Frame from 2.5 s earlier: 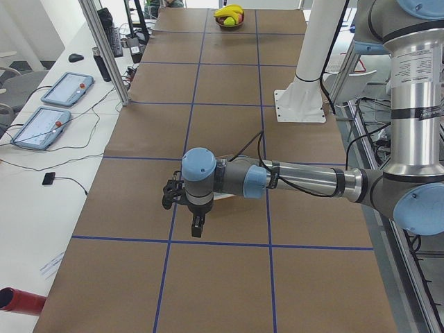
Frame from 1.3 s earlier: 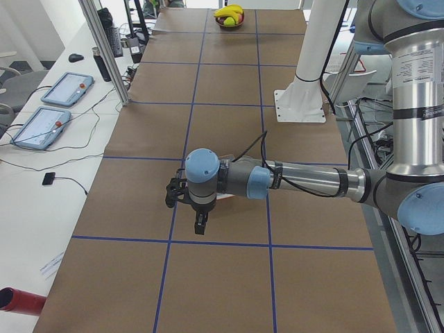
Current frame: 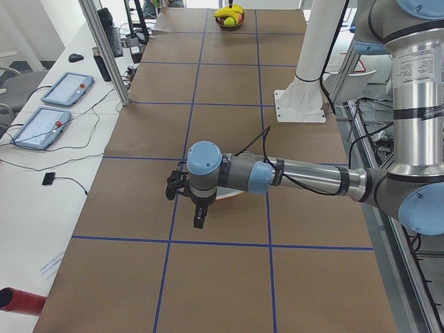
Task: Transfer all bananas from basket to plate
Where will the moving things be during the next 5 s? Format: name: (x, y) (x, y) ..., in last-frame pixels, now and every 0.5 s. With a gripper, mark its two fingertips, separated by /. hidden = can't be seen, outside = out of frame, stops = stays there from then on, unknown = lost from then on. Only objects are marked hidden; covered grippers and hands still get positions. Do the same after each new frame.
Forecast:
yellow banana: (226, 13) (226, 13) (226, 13) (226, 13) (226, 13) (226, 13) (226, 13) (225, 13) (220, 14) (213, 17) (206, 19)
robot's left gripper: (200, 224)/(206, 200) (200, 224)/(206, 200) (200, 222)/(205, 199) (199, 221)/(205, 197) (198, 218)/(205, 194) (198, 217)/(205, 194) (198, 216)/(205, 193) (198, 215)/(204, 192) (198, 214)/(204, 190) (198, 213)/(204, 190) (190, 200)/(195, 177)
robot's right gripper: (232, 8)/(233, 1) (232, 12)/(235, 5) (231, 15)/(235, 7) (231, 15)/(236, 8) (231, 16)/(235, 9) (230, 17)/(234, 10) (231, 17)/(235, 11) (231, 17)/(234, 12) (231, 16)/(233, 12) (229, 13)/(231, 9) (218, 15)/(220, 12)

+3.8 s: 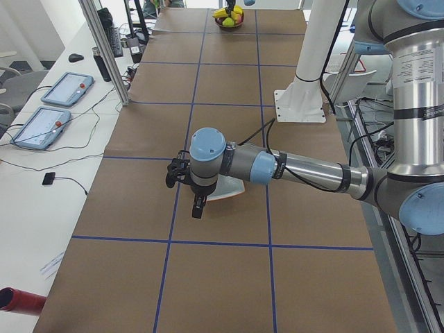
yellow banana: (224, 13) (217, 15) (209, 18) (202, 20) (200, 32) (198, 45) (204, 54) (212, 60) stops
robot's left gripper: (198, 214)/(204, 191) (198, 214)/(204, 190) (196, 210)/(201, 187) (182, 183)/(188, 161) (179, 138)/(183, 119) (184, 114)/(187, 95) (189, 97)/(189, 78) (202, 83)/(200, 64) (206, 75)/(203, 56) (207, 71)/(204, 53) (207, 71)/(204, 53)
robot's right gripper: (231, 16)/(234, 13) (230, 14)/(232, 10) (224, 13)/(226, 9) (209, 22)/(211, 19) (201, 38)/(203, 36) (203, 50)/(205, 48) (210, 55)/(212, 54) (216, 62)/(217, 61) (216, 62)/(218, 62) (218, 62)/(221, 63) (221, 63)/(223, 64)

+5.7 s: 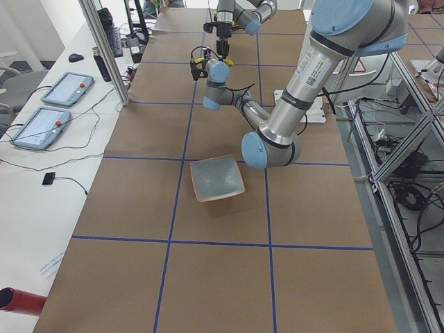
yellow banana: (214, 61) (215, 61) (216, 61) (216, 65) (212, 90) (212, 132) (212, 168) (213, 172) (214, 176) stops
robot's left gripper: (208, 70)/(205, 54) (208, 70)/(205, 55) (208, 65)/(206, 57) (208, 68)/(206, 60) (202, 94)/(201, 86) (196, 142)/(196, 134) (202, 176)/(201, 167) (205, 186)/(205, 177) (204, 187)/(203, 179) (204, 189)/(202, 175) (204, 189)/(203, 172)
robot's right gripper: (221, 64)/(224, 64) (221, 64)/(224, 65) (221, 64)/(224, 65) (219, 57)/(224, 59) (210, 48)/(216, 50) (204, 47)/(210, 47) stops

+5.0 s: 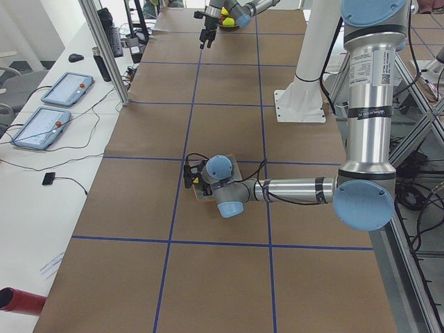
curved yellow banana: (230, 10) (230, 10) (230, 10) (230, 10) (230, 10) (230, 10) (230, 10) (229, 9) (227, 7) (226, 5) (218, 7)
robot's left gripper: (204, 188)/(203, 172) (193, 194)/(194, 175) (182, 212)/(188, 193) (179, 212)/(186, 193) (179, 212)/(186, 193) (179, 211)/(185, 191) (179, 210)/(185, 190) (178, 208)/(185, 189) (177, 206)/(184, 187) (177, 204)/(182, 185) (177, 203)/(182, 184)
robot's right gripper: (202, 48)/(208, 47) (202, 35)/(206, 32) (216, 16)/(218, 11) (230, 13)/(230, 5) (234, 14)/(232, 5) (235, 14)/(234, 6) (236, 15)/(234, 7) (236, 15)/(234, 8) (234, 10)/(233, 6) (231, 6)/(230, 3) (222, 6)/(222, 3)

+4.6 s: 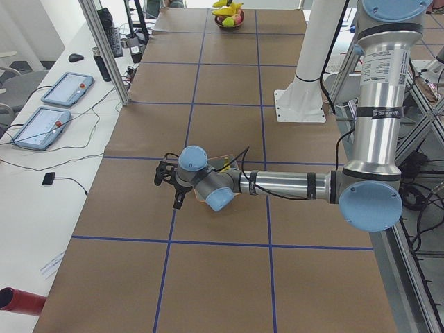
curved yellow banana: (225, 4) (216, 7) (207, 11) (209, 30) (210, 49) (213, 63) (217, 71) (216, 72) stops
robot's left gripper: (177, 204)/(182, 185) (176, 202)/(181, 183) (164, 176)/(167, 157) (164, 136)/(165, 117) (177, 112)/(177, 93) (192, 95)/(191, 76) (199, 85)/(199, 66) (203, 79)/(203, 62) (205, 79)/(205, 63) (205, 76)/(205, 66) (205, 76)/(205, 69)
robot's right gripper: (229, 6)/(228, 3) (220, 6)/(220, 4) (207, 14)/(208, 13) (200, 34)/(201, 33) (209, 54)/(210, 54) (215, 65)/(215, 65) (218, 72)/(218, 72) (217, 74)/(217, 73) (214, 74)/(214, 74) (215, 74)/(215, 74) (216, 70)/(215, 70)

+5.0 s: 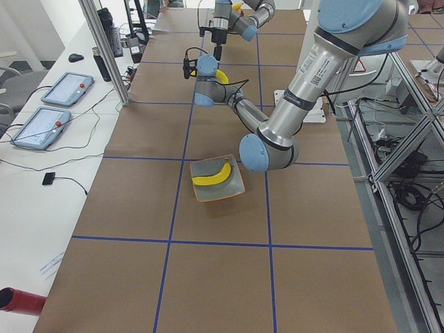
curved yellow banana: (214, 74) (208, 100) (202, 126) (206, 152) (210, 167) (214, 175) (215, 178) (217, 181) stops
robot's left gripper: (205, 76)/(205, 69) (202, 96)/(201, 89) (193, 131)/(191, 124) (193, 157)/(189, 150) (201, 178)/(196, 173) (207, 186)/(202, 181) (211, 189)/(206, 184) (216, 190)/(205, 181) (214, 178)/(202, 166) (203, 150)/(193, 136) (198, 142)/(189, 128)
robot's right gripper: (216, 70)/(215, 70) (216, 55)/(216, 55) (210, 50)/(212, 49) (208, 50)/(210, 49) (207, 52)/(209, 50) (207, 53)/(209, 51) (208, 53)/(210, 51) (208, 53)/(210, 51) (207, 53)/(209, 51) (204, 46)/(207, 43) (201, 25)/(204, 21)

